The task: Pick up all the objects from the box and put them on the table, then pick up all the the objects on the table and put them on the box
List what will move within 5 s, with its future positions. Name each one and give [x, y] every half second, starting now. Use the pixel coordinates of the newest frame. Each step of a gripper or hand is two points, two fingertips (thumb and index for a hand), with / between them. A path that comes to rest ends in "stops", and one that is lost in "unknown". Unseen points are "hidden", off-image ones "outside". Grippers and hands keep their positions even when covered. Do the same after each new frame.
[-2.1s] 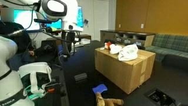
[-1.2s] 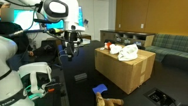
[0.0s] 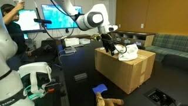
white towel: [128, 53] [128, 53] [128, 53] [128, 53] [129, 54] [129, 54] [133, 59] [136, 76] [130, 98] hidden hidden
gripper: [113, 56]/[108, 53] [125, 52]/[118, 51] [134, 54]/[125, 52] [137, 59]/[128, 56] [133, 57]/[129, 56] [132, 57]/[130, 56] [135, 58]/[133, 58] [140, 72]/[139, 71] [135, 98]/[134, 95] outside outside

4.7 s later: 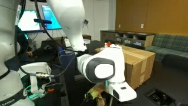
brown plush animal: [108, 103] [108, 103] [108, 103] [108, 103] [108, 103] [109, 103] [112, 103] [113, 102] [111, 97] [108, 87] [112, 70]
gripper: outside outside outside/[103, 96] [93, 103]/[93, 92] [95, 103]/[94, 92] [102, 105]/[100, 93] outside/[106, 98] outside/[110, 102] [107, 99]/[107, 99] [103, 88]/[103, 87] [107, 70]/[107, 70]

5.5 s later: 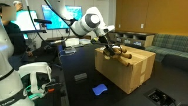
brown plush animal: [117, 54] [125, 51] [131, 54] [133, 55] [134, 56] stops
human hand on the left: [19, 4]/[22, 5] [23, 5]/[27, 6] [25, 6]/[28, 8] outside outside outside outside [31, 8]/[34, 10] [33, 8]/[36, 10] [36, 9]/[39, 11] [36, 11]/[39, 12]
gripper: [113, 57]/[113, 57] [122, 54]/[122, 54] [128, 56]/[128, 56] [130, 58]/[128, 56] [130, 52]/[126, 49] [123, 46]/[119, 44] [110, 45]/[105, 44] [106, 44]/[99, 45] [109, 45]/[102, 46] [115, 45]/[107, 47] [120, 49]/[112, 51]

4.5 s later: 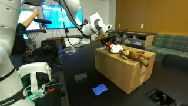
white plush toy: [116, 49] [119, 49] [120, 49] [119, 49] [118, 47] [112, 44] [102, 47] [98, 65] [95, 83] [97, 95] [98, 99]
human hand on the left: [36, 9]/[39, 11] [36, 11]/[39, 12] [36, 12]/[39, 13] outside outside outside outside outside [7, 22]/[10, 24] outside outside
gripper: [115, 45]/[108, 47] [120, 49]/[112, 51] [121, 50]/[116, 51] [119, 50]/[118, 51] [119, 48]/[118, 48] [112, 44]/[112, 44] [102, 47]/[101, 47] [96, 64]/[95, 64] [96, 82]/[96, 82] [98, 96]/[98, 95] [100, 101]/[99, 97]

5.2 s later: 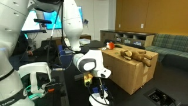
white plush toy: [99, 100] [98, 96] stops
blue sponge: [100, 89] [99, 87] [99, 86] [99, 86] [99, 86] [98, 86] [97, 86] [96, 84] [94, 77] [95, 65] [98, 58]
human hand on the left: outside outside outside outside outside outside outside outside outside [16, 6]/[20, 7] [24, 7]/[27, 8]
gripper: [102, 98]/[100, 93] [101, 90]/[97, 84] [102, 85]/[98, 80] [101, 80]/[96, 76] [100, 80]/[94, 76] [103, 86]/[96, 81] [104, 88]/[97, 84] [101, 86]/[97, 84] [98, 79]/[97, 79] [99, 67]/[98, 66] [101, 53]/[100, 53]

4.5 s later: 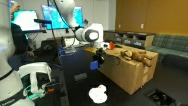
blue sponge: [94, 65] [97, 58] [100, 52] [104, 47] [113, 48] [120, 48] [124, 49] [125, 50] stops
human hand on the left: [16, 6]/[20, 7] [23, 7]/[27, 8] [31, 7]/[34, 9] [37, 8]/[40, 10] outside outside outside outside outside [34, 11]/[38, 12] [37, 12]/[40, 13]
human hand on the right: [34, 54]/[33, 56] [33, 53]/[32, 56] [32, 53]/[32, 55] [31, 53]/[31, 55] [31, 53]/[31, 55] [31, 53]/[31, 55] [32, 53]/[31, 55] [32, 53]/[32, 55] [32, 53]/[32, 55] [31, 52]/[30, 55] [30, 52]/[30, 55]
gripper: [99, 68]/[98, 67] [101, 53]/[100, 53] [104, 48]/[103, 48] [110, 49]/[109, 49] [118, 49]/[118, 49] [124, 49]/[123, 49] [127, 48]/[124, 47] [128, 41]/[124, 41] [116, 41]/[112, 40] [108, 44]/[105, 42] [108, 46]/[104, 45]

